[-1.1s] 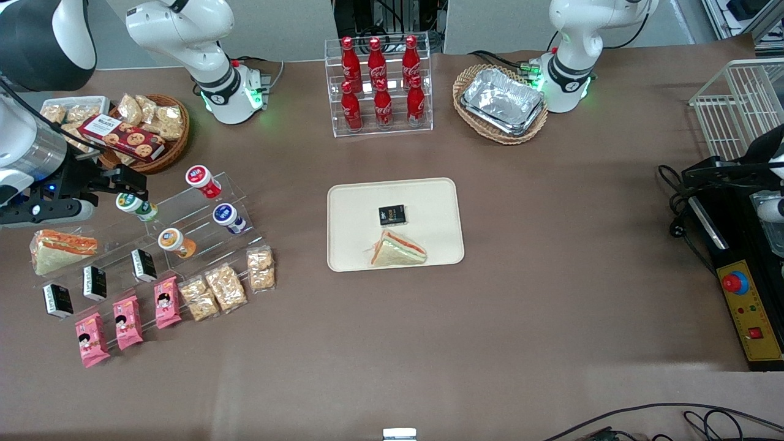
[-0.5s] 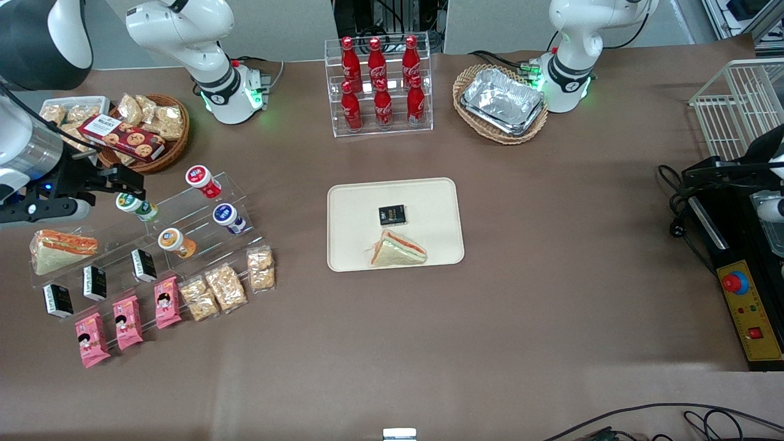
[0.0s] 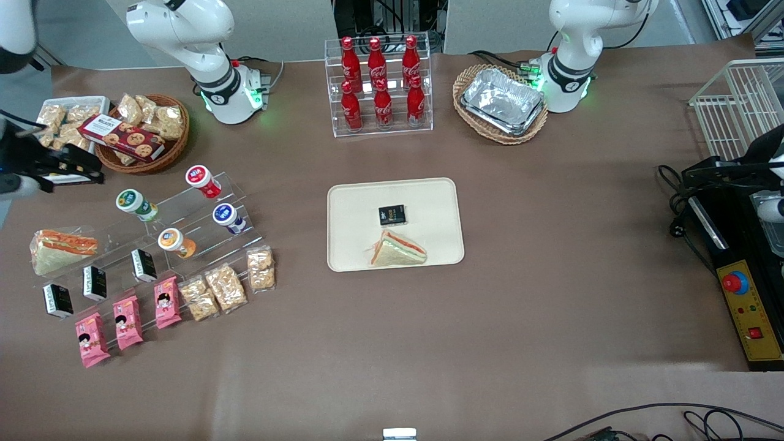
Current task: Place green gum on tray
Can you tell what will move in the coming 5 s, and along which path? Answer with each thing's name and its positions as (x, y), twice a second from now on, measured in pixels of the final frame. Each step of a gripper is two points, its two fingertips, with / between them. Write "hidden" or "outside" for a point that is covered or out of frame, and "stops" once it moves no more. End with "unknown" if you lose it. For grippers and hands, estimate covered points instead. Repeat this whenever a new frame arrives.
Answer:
green gum bottle: (137, 206) (137, 206) (137, 206) (137, 206) (137, 206) (137, 206) (136, 205) (122, 201) (107, 197) (102, 188) (145, 165)
gripper: (56, 187)/(101, 179) (51, 154)/(92, 146) (59, 154)/(100, 146) (76, 183)/(115, 176) (102, 207)/(137, 203) (111, 205)/(145, 201) (115, 204)/(148, 200) (123, 204)/(147, 201) (120, 206)/(141, 203) (75, 185)/(100, 180) (126, 156)/(154, 152)

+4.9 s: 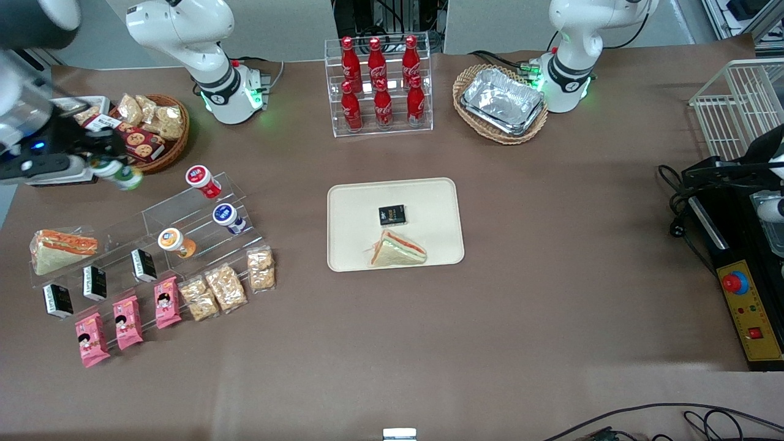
green gum bottle: (118, 173) (218, 144) (293, 166) (330, 189) (341, 202) (347, 203) stops
gripper: (101, 165)/(129, 160) (203, 133)/(230, 133) (290, 153)/(315, 156) (320, 182)/(341, 184) (329, 199)/(349, 202) (338, 200)/(357, 203) (339, 200)/(358, 203) (333, 199)/(363, 202) (333, 199)/(363, 203) (307, 199)/(341, 204) (213, 191)/(256, 192)

